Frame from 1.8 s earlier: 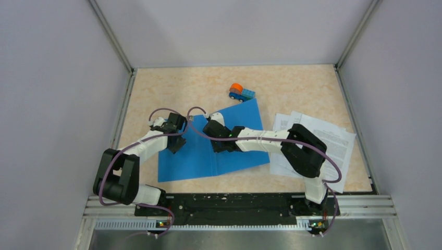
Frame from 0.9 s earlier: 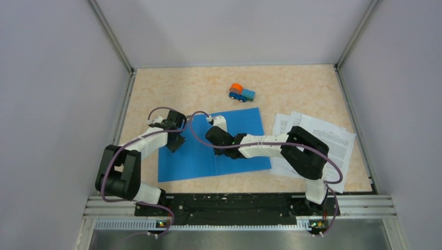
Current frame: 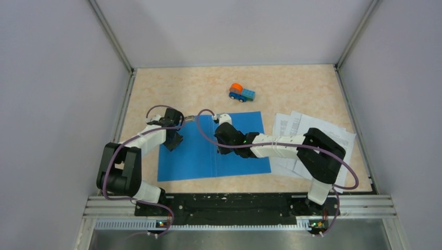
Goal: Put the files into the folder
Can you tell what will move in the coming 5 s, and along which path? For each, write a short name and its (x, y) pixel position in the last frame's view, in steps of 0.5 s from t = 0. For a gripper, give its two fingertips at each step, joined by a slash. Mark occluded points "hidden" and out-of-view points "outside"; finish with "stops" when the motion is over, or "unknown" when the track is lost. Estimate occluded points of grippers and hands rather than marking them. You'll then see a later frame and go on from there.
robot's left gripper: (173, 148)/(177, 145) (176, 146)/(183, 142) (180, 137)/(187, 133) (179, 137)/(187, 133) (179, 137)/(186, 132) (179, 135)/(189, 130) (195, 124)/(209, 119) (247, 122)/(261, 121) (261, 135)/(276, 137) (267, 134)/(282, 136) (269, 130)/(284, 133)
robot's right gripper: (220, 146)/(221, 146) (218, 137)/(227, 135) (221, 149)/(221, 148) (211, 151)/(212, 151) (208, 136)/(209, 136) (210, 128)/(213, 128) (210, 116)/(222, 115) (270, 117)/(286, 121) (308, 128)/(326, 141) (342, 139)/(353, 157) (344, 149)/(351, 168)

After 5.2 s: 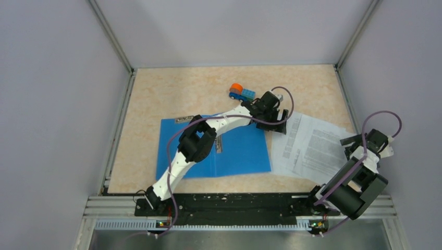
stack of printed white papers: (312, 150) (306, 148) (302, 147) (300, 146) (300, 146) (299, 145) (296, 142) (294, 141) (294, 131) (294, 101) (280, 91)
robot's left gripper: (269, 130)/(284, 133) (271, 130)/(287, 133) (276, 130)/(291, 131) (278, 130)/(292, 130) (270, 130)/(286, 131) (272, 131)/(287, 133) (276, 132)/(291, 133) (278, 132)/(291, 134) (276, 131)/(289, 131) (265, 87)/(276, 86) (258, 98)/(266, 96)
robot's right gripper: (344, 146)/(351, 166) (327, 136)/(339, 153) (316, 132)/(329, 147) (310, 131)/(324, 145) (313, 139)/(328, 153) (307, 132)/(321, 145) (298, 127)/(312, 139) (292, 130)/(301, 139) (296, 123)/(297, 124) (297, 91)/(298, 92) (281, 82)/(281, 82)

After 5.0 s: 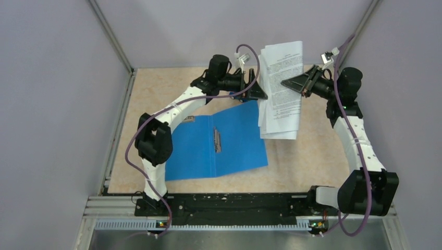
stack of printed white papers: (280, 91) (277, 92) (275, 93) (273, 93) (268, 96) (261, 99) (255, 98) (262, 100) (262, 98) (261, 94) (259, 88)
robot's left gripper: (258, 98)/(267, 96) (260, 86)/(264, 84) (262, 83)/(263, 81) (261, 87)/(262, 84) (262, 86)/(262, 85) (255, 94)/(255, 94) (240, 100)/(240, 100) (240, 99)/(240, 99) (238, 98)/(238, 98) (230, 98)/(230, 98) (230, 85)/(230, 85)
robot's right gripper: (281, 82)/(282, 82) (278, 83)/(279, 84) (278, 85)/(278, 86) (275, 84)/(275, 85) (271, 88)/(271, 88) (270, 88)/(276, 88) (276, 94)/(281, 79) (275, 107)/(275, 85) (272, 104)/(274, 85) (274, 106)/(273, 85) (270, 106)/(266, 88)

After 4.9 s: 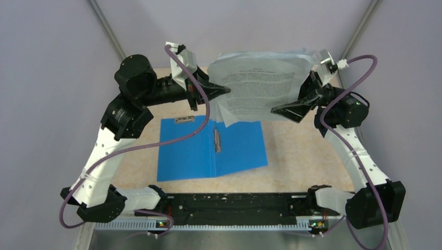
stack of printed white papers: (260, 88) (259, 90) (261, 103) (261, 113) (261, 121) (266, 123) (268, 121) (266, 122) stops
robot's left gripper: (230, 87)/(230, 87) (236, 86)/(236, 86) (244, 100)/(244, 100) (249, 107)/(249, 107) (246, 111)/(249, 116) (250, 111)/(253, 118) (254, 110)/(257, 118) (255, 111)/(257, 119) (253, 111)/(256, 119) (250, 111)/(252, 119) (246, 111)/(249, 120)
robot's right gripper: (271, 108)/(265, 86) (269, 89)/(269, 89) (269, 100)/(269, 100) (269, 109)/(269, 109) (269, 118)/(271, 115) (271, 121)/(279, 115) (279, 115)/(289, 110) (272, 117)/(280, 111) (271, 117)/(278, 113) stops

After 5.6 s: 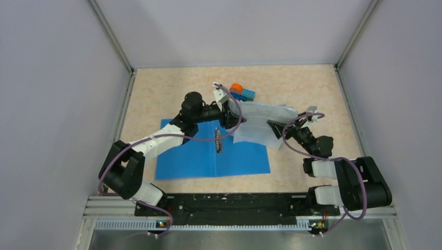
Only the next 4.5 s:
stack of printed white papers: (263, 124) (261, 124) (259, 123) (257, 123) (254, 124) (251, 124) (251, 123) (252, 118) (254, 114) (257, 116)
robot's left gripper: (243, 110)/(246, 119) (245, 110)/(248, 119) (247, 112)/(249, 121) (239, 111)/(243, 122) (235, 113)/(239, 123) (241, 118)/(244, 126) (246, 118)/(246, 118) (245, 105)/(245, 105) (244, 106)/(244, 106) (245, 109)/(246, 115)
robot's right gripper: (268, 120)/(275, 114) (265, 118)/(271, 112) (263, 118)/(269, 113) (262, 120)/(268, 115) (259, 124)/(264, 119) (255, 122)/(260, 116) (257, 122)/(262, 116) (264, 114)/(270, 103) (266, 108)/(266, 106) (268, 112)/(268, 112)

